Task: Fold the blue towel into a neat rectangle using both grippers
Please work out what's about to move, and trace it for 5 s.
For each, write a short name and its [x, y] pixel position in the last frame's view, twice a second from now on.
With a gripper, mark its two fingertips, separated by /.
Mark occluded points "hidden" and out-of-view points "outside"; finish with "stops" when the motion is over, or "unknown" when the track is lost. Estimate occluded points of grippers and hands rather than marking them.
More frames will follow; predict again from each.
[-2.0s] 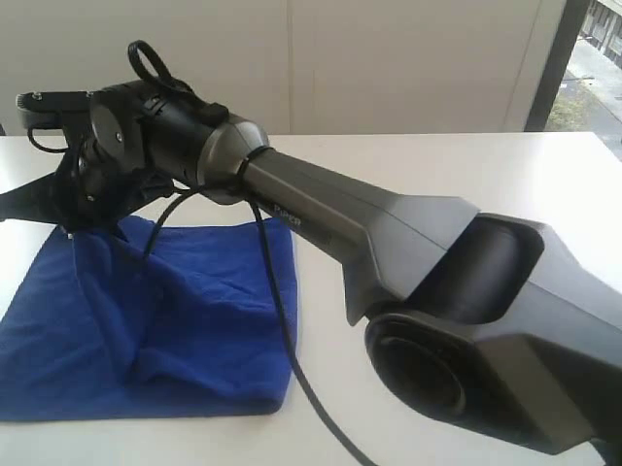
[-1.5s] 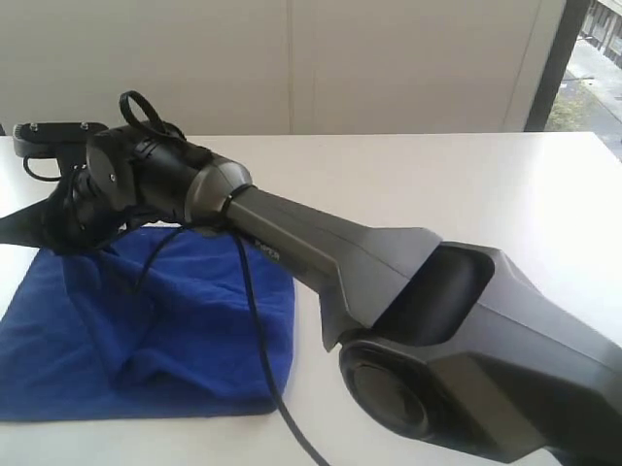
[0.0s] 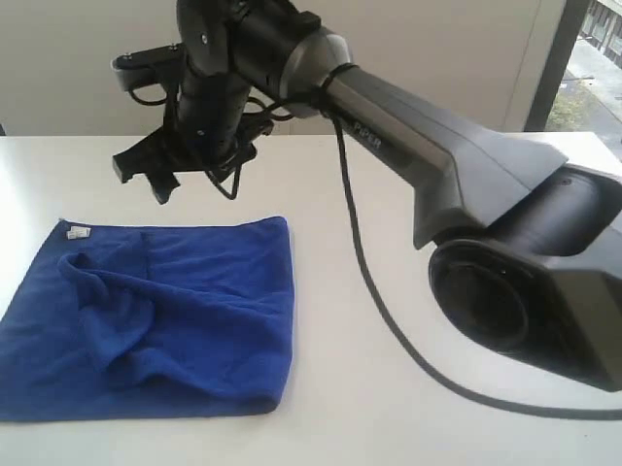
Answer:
blue towel: [148, 324] [148, 324] [148, 324] [148, 324] [150, 325] [201, 322] [287, 323] [335, 326] [373, 329] [396, 331] [396, 331]
robot's right gripper: [158, 197]/[213, 178] [257, 225]/[303, 205] [247, 268]/[296, 266] [232, 282]/[264, 279] [248, 308]/[248, 308] [308, 304]/[308, 304] [389, 310]/[389, 310] [468, 328]/[469, 328] [492, 325]/[492, 325] [516, 240]/[516, 240] [480, 288]/[481, 288]

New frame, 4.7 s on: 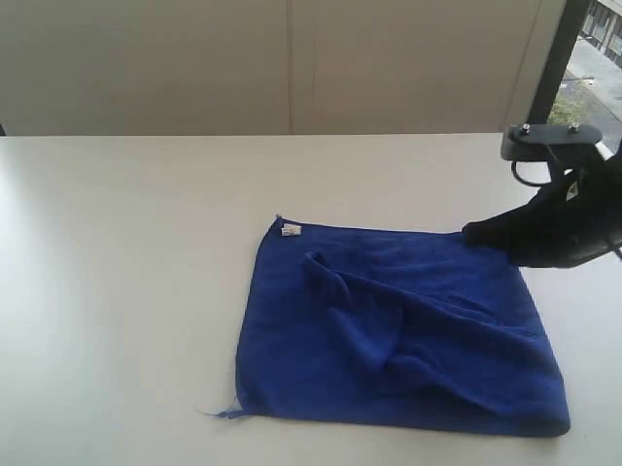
robot's left gripper: outside outside outside outside outside outside outside [106, 101]/[109, 102] [208, 91]/[241, 109] [298, 127]/[335, 142] [156, 111]/[171, 130]
robot's right gripper: [511, 257]/[511, 257] [468, 269]/[468, 269] [449, 260]/[450, 260] [448, 208]/[448, 208] [450, 189]/[450, 189] [462, 222]/[462, 222] [461, 224]/[461, 224] [426, 277]/[459, 274] [404, 298]/[436, 295] [417, 323]/[450, 319] [421, 321]/[453, 317]

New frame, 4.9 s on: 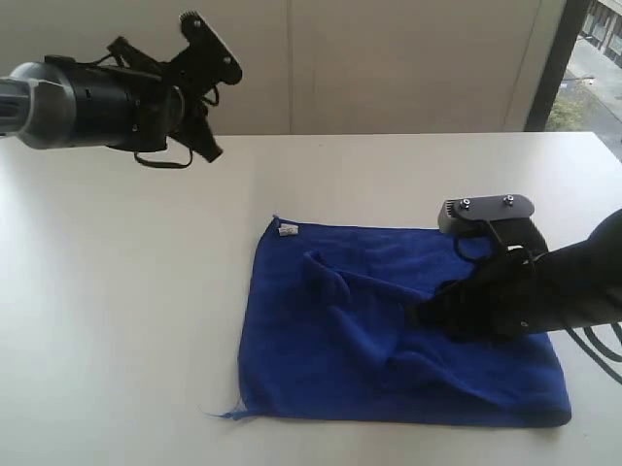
blue towel: [397, 327] [397, 327] [397, 327] [397, 327] [396, 327] [396, 326] [373, 318] [352, 311] stops
robot's left gripper: [175, 86]/[200, 109] [227, 191]/[231, 202] [329, 195]/[351, 225] [364, 236]/[388, 267] [354, 245]/[376, 272] [358, 236]/[360, 239] [298, 207]/[301, 211] [255, 187]/[282, 221] [239, 149]/[276, 194] [255, 162]/[300, 198] [265, 179]/[308, 213]
robot's right gripper: [420, 323]/[452, 318] [421, 320]/[453, 316] [421, 320]/[454, 315] [433, 336]/[466, 331] [442, 336]/[466, 333] [443, 336]/[465, 333] [443, 336]/[465, 333] [441, 339]/[464, 335] [361, 267]/[400, 257] [322, 290]/[355, 281] [329, 288]/[360, 277]

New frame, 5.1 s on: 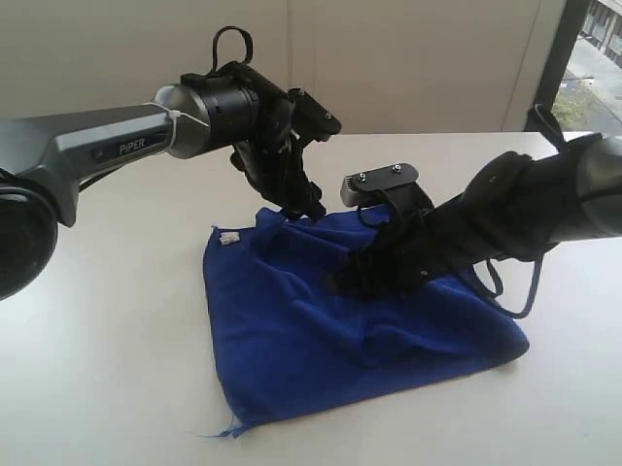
blue towel: [348, 310] [348, 310] [348, 310] [348, 310] [348, 310] [348, 310] [348, 310] [344, 312] [338, 316] stops
robot's left gripper: [265, 178]/[309, 212] [265, 194]/[307, 226] [263, 191]/[283, 206] [257, 197]/[260, 199] [254, 195]/[256, 198] [257, 193]/[260, 195] [257, 193]/[260, 195] [256, 192]/[259, 195] [250, 195]/[253, 197] stops
robot's right gripper: [333, 290]/[365, 279] [339, 311]/[363, 303] [345, 311]/[356, 307] [345, 308]/[345, 308] [336, 309]/[367, 297] [326, 309]/[357, 295] [336, 309]/[350, 303] [339, 296]/[340, 295] [333, 295]/[334, 295] [328, 296]/[341, 290] [328, 304]/[343, 297]

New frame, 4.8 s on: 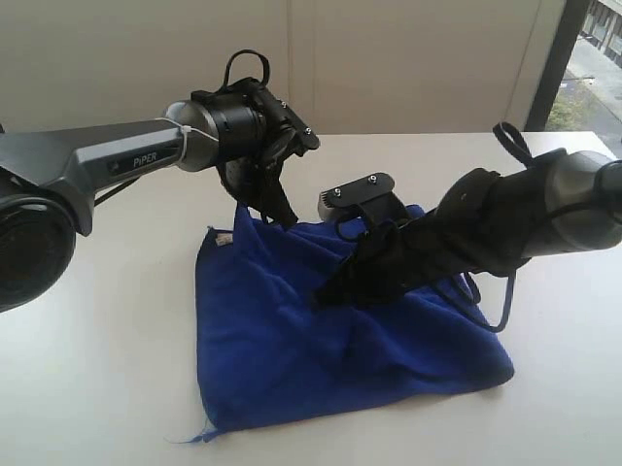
blue towel: [335, 318] [335, 318] [333, 316] [322, 313] [307, 310] [300, 308] [296, 307] [295, 309] [289, 310] stops
robot's left gripper: [250, 195]/[253, 198] [250, 195]/[253, 198] [237, 191]/[240, 194] [227, 178]/[230, 181] [204, 177]/[207, 180] [200, 149]/[204, 152] [190, 153]/[193, 157] [183, 164]/[186, 167] [174, 170]/[177, 173] [173, 199]/[176, 202] [165, 202]/[168, 205]
robot's right gripper: [328, 295]/[342, 288] [325, 307]/[326, 306] [314, 291]/[315, 291] [258, 330]/[259, 329] [235, 345]/[236, 344] [256, 300]/[257, 300] [239, 304]/[240, 303] [235, 328]/[236, 328] [213, 346]/[214, 345] [213, 355]/[214, 355] [197, 382]/[198, 381]

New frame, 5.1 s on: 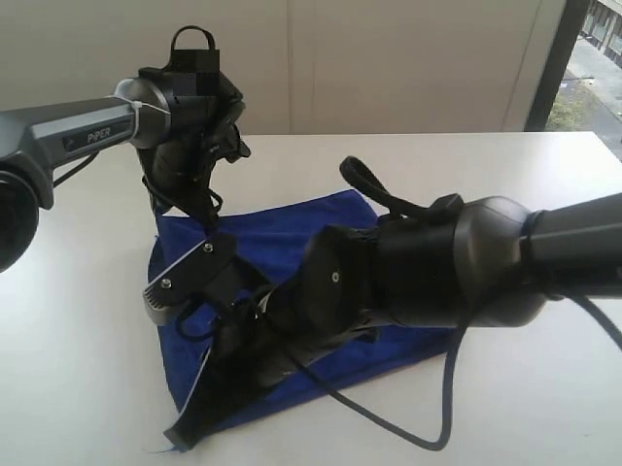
robot's left gripper: [164, 206]/[167, 208] [164, 231]/[167, 234] [158, 224]/[172, 239] [132, 202]/[162, 239] [130, 154]/[171, 187] [205, 263]/[246, 284] [193, 323]/[231, 344] [195, 311]/[233, 333] [218, 249]/[243, 262] [230, 279]/[233, 281] [227, 344]/[230, 346]
robot's right gripper: [199, 388]/[200, 387] [197, 396]/[197, 395] [203, 419]/[204, 418] [165, 458]/[203, 411] [216, 354]/[254, 312] [389, 278]/[402, 270] [393, 307]/[402, 302] [393, 306]/[402, 301] [382, 228]/[403, 217] [387, 187]/[388, 187] [350, 183]/[350, 183]

